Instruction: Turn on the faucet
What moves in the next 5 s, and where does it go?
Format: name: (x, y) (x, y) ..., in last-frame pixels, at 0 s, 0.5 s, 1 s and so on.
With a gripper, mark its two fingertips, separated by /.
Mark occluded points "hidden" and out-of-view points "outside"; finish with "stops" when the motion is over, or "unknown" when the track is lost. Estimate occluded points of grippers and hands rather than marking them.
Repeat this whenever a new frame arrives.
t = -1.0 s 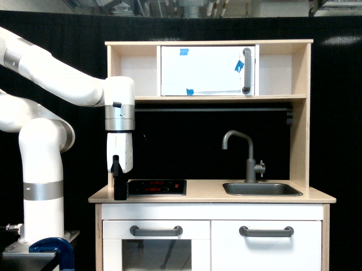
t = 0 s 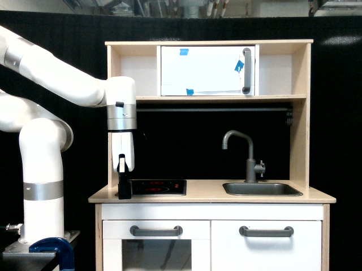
gripper: (127, 190)/(125, 196) (139, 186)/(148, 193) (151, 179)/(173, 186) (165, 170)/(192, 175) (169, 166)/(198, 170) (169, 165)/(198, 168) (171, 159)/(199, 161) (170, 156)/(198, 157) (168, 153)/(196, 153) (166, 148)/(194, 149) (167, 145)/(195, 145)

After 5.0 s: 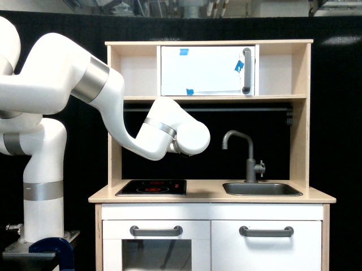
gray faucet: (247, 155) (247, 155) (247, 155) (247, 155) (247, 155) (247, 155) (248, 155) (251, 155) (253, 155) stops
gripper: (167, 145)/(195, 145) (170, 141)/(196, 141) (176, 139)/(201, 140) (183, 136)/(207, 137) (188, 137)/(211, 138) (190, 140)/(213, 140) (195, 139)/(218, 140) (204, 139)/(227, 140) (213, 140)/(237, 140) (218, 140)/(241, 141) (216, 139)/(240, 140)

